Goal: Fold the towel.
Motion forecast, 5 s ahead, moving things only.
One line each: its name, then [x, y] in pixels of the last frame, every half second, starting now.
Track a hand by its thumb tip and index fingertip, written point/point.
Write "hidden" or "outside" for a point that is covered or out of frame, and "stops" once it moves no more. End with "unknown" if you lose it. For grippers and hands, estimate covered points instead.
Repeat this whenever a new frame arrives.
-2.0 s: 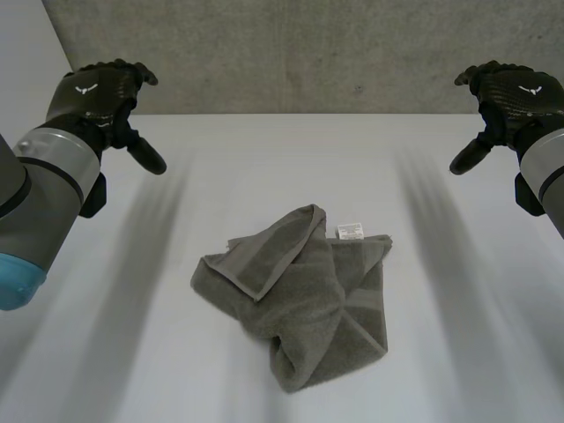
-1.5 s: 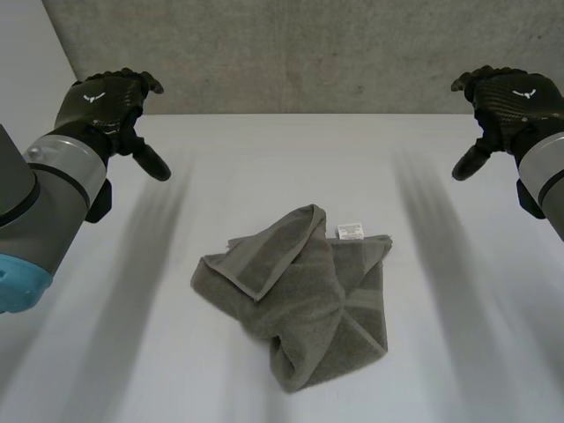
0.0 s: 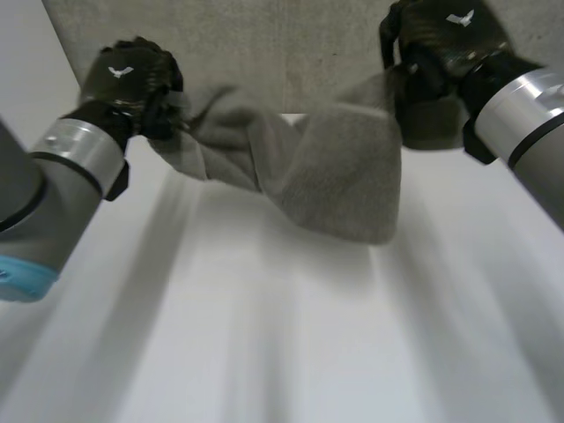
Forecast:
grey towel: [310, 154] [307, 256] [305, 254] [305, 254] [305, 257] [305, 237] [300, 110] [298, 216] [263, 249] stops
left robot hand: [171, 131]/[179, 101] [175, 266]/[188, 188] [224, 217]/[244, 142] [253, 230]/[266, 197] [218, 252]/[228, 229] [184, 230]/[191, 210] [158, 99]/[164, 77] [159, 241]/[161, 224] [104, 241]/[110, 167] [154, 242]/[177, 172] [175, 246]/[204, 189]
right robot hand: [407, 95]/[389, 69] [386, 234]/[360, 176] [405, 289]/[371, 213] [399, 292]/[373, 227] [406, 269]/[385, 241] [398, 252]/[375, 229] [408, 105]/[389, 72] [368, 273]/[345, 245] [252, 321]/[220, 282] [354, 309]/[310, 249] [394, 308]/[346, 240]

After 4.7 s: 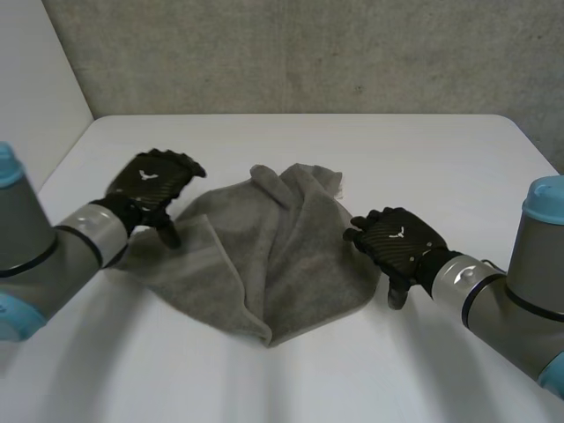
grey towel: [263, 253] [263, 253] [263, 253] [262, 253] [261, 253] [274, 234] [304, 243] [319, 261] [320, 264] [309, 222] [295, 62]
left robot hand: [175, 243]/[204, 174] [175, 247]/[204, 198] [176, 251]/[205, 222] [162, 260]/[194, 230] [130, 261]/[156, 227] [114, 239]/[135, 205] [126, 238]/[145, 205] [139, 252]/[158, 220] [143, 255]/[160, 224] [134, 205]/[149, 178] [97, 12]/[111, 0]
right robot hand: [395, 305]/[346, 236] [394, 310]/[346, 242] [392, 315]/[345, 248] [395, 287]/[348, 225] [396, 280]/[346, 234] [465, 218]/[435, 188] [513, 220]/[489, 198] [497, 272]/[470, 247] [480, 300]/[450, 270] [499, 222]/[472, 202] [524, 6]/[507, 0]

